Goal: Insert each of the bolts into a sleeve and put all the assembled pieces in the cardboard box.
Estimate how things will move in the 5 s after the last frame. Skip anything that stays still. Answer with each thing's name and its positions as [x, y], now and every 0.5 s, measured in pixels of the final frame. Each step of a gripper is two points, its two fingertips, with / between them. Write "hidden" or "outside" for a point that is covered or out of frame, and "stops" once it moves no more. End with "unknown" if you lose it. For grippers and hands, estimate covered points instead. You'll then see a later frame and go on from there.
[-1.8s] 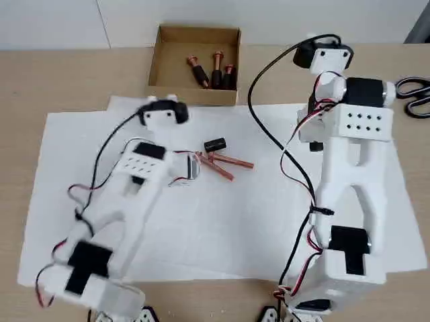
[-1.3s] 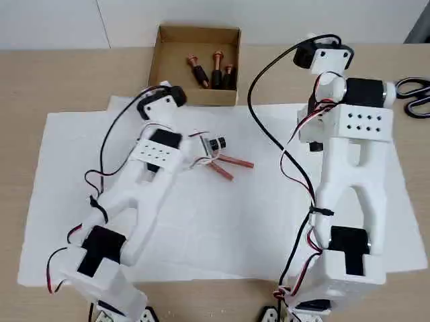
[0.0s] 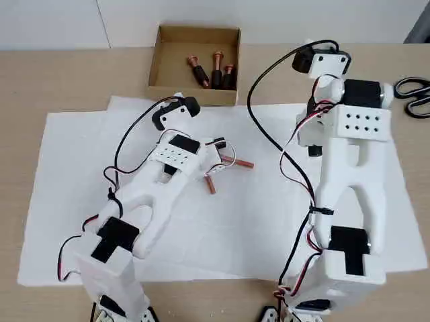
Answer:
copper bolt: [206, 172] [184, 179] [161, 185] [143, 191] [144, 191] [145, 191] [143, 183] [140, 170] [133, 133] [143, 107] [167, 117]
left gripper: [199, 161]/[206, 158] [179, 166]/[187, 164] [160, 170]/[167, 170] [144, 174]/[151, 175] [145, 174]/[152, 175] [145, 174]/[153, 176] [143, 167]/[151, 168] [139, 153]/[147, 154] [130, 114]/[138, 115] [138, 99]/[151, 100] [162, 111]/[176, 111]
right gripper: [308, 142]/[322, 143] [307, 142]/[321, 143] [306, 142]/[320, 143] [305, 142]/[319, 144] [305, 142]/[319, 144] [305, 142]/[319, 144] [304, 142]/[318, 143] [302, 140]/[316, 140] [302, 132]/[317, 129] [296, 164]/[314, 158] [278, 171]/[295, 166]

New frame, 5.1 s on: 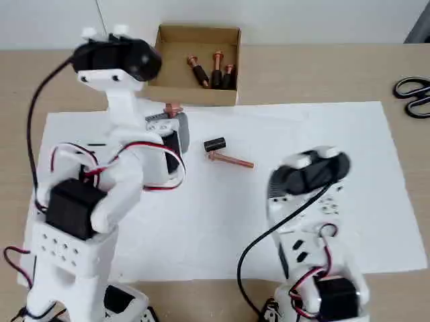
copper bolt: [172, 119] [204, 132] [220, 138] [223, 140] [228, 151] [229, 156] [228, 165] [228, 170] [228, 176] [229, 186] [231, 188]
left gripper: [167, 113]/[181, 113] [199, 126]/[212, 125] [214, 131]/[228, 130] [218, 133]/[232, 134] [223, 144]/[237, 145] [224, 149]/[238, 151] [222, 160]/[236, 163] [222, 165]/[236, 168] [221, 170]/[235, 174] [221, 174]/[239, 181] [206, 167]/[229, 174]
right gripper: [275, 172]/[291, 168] [227, 189]/[241, 182] [224, 191]/[239, 183] stops

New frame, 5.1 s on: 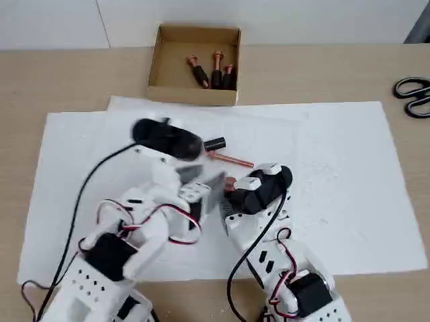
copper bolt: [231, 188] [255, 178] [258, 155] [219, 75] [203, 59] [193, 60] [186, 62] [181, 65] [177, 68] stops
left gripper: [202, 166]/[226, 172] [137, 148]/[160, 145] [107, 155]/[128, 149] [110, 163]/[130, 157] [111, 166]/[131, 160] [112, 168]/[131, 162] [112, 169]/[132, 163] stops
right gripper: [224, 192]/[239, 184] [246, 177]/[262, 173] [249, 154]/[265, 150] [210, 78]/[225, 73] [195, 61]/[209, 57] [186, 60]/[200, 55] [184, 62]/[198, 58] [193, 70]/[208, 66] [201, 78]/[218, 75] [207, 88]/[225, 87] [204, 96]/[222, 98]

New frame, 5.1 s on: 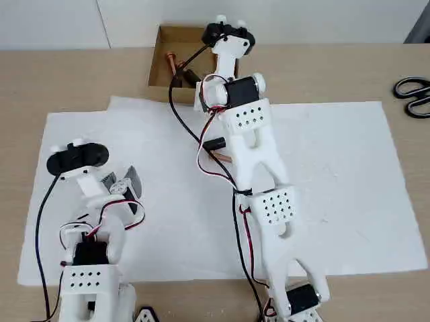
black sleeve: [215, 144] [215, 144] [215, 144] [215, 144] [215, 144] [215, 144] [215, 144] [218, 139] [231, 115] hidden hidden
left gripper: [113, 172]/[132, 166] [121, 173]/[141, 168] [121, 175]/[141, 170] [120, 177]/[141, 172] stops
right gripper: [203, 97]/[221, 100] [214, 90]/[232, 90] [210, 104]/[228, 107] [205, 118]/[224, 125] [200, 132]/[219, 142] [204, 134]/[220, 144] [207, 136]/[220, 146] [213, 132]/[224, 142] [225, 109]/[238, 116] [248, 86]/[262, 89] [262, 115]/[277, 116]

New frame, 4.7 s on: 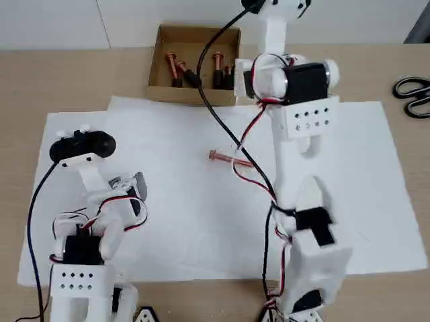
black sleeve: hidden hidden hidden [277, 195] [279, 191] [276, 191] [273, 193] [273, 193] [273, 193] [286, 175] [301, 161]
left gripper: [120, 176]/[140, 172] [121, 180]/[141, 175] [121, 180]/[141, 176] [121, 180]/[141, 176] [121, 180]/[141, 176] [121, 180]/[141, 176] [121, 180]/[141, 176] [121, 180]/[141, 176] [121, 180]/[141, 176] [137, 173]/[159, 169] [156, 162]/[178, 160]
right gripper: [256, 88]/[271, 89] [266, 133]/[281, 134] [272, 168]/[286, 168] [272, 186]/[285, 185] [272, 188]/[285, 187] [269, 189]/[283, 187] [267, 190]/[280, 188] [267, 190]/[280, 188] [267, 191]/[280, 188] [279, 172]/[292, 170] [295, 157]/[308, 156]

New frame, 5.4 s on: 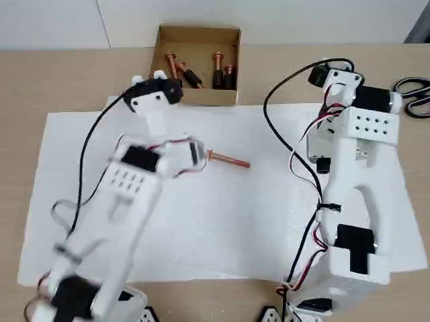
copper bolt: [228, 160] [228, 160] [228, 161] [225, 164] [201, 163] [168, 159] [164, 165] [161, 168] [160, 168] [153, 161] [148, 155]
left gripper: [176, 144]/[198, 141] [203, 149]/[221, 140] [210, 157]/[225, 147] [211, 159]/[222, 151] [194, 150]/[202, 148] [168, 143]/[176, 145] [164, 149]/[172, 151] [161, 153]/[169, 154] [160, 153]/[168, 154] [153, 145]/[161, 146] [147, 138]/[155, 140]
right gripper: [317, 158]/[331, 160] [317, 158]/[331, 160] [317, 158]/[331, 160] [317, 158]/[331, 160] [317, 158]/[331, 160] [317, 158]/[331, 160] [317, 158]/[331, 160] [317, 158]/[331, 160] [317, 158]/[331, 160] [310, 149]/[324, 149] [304, 142]/[319, 141]

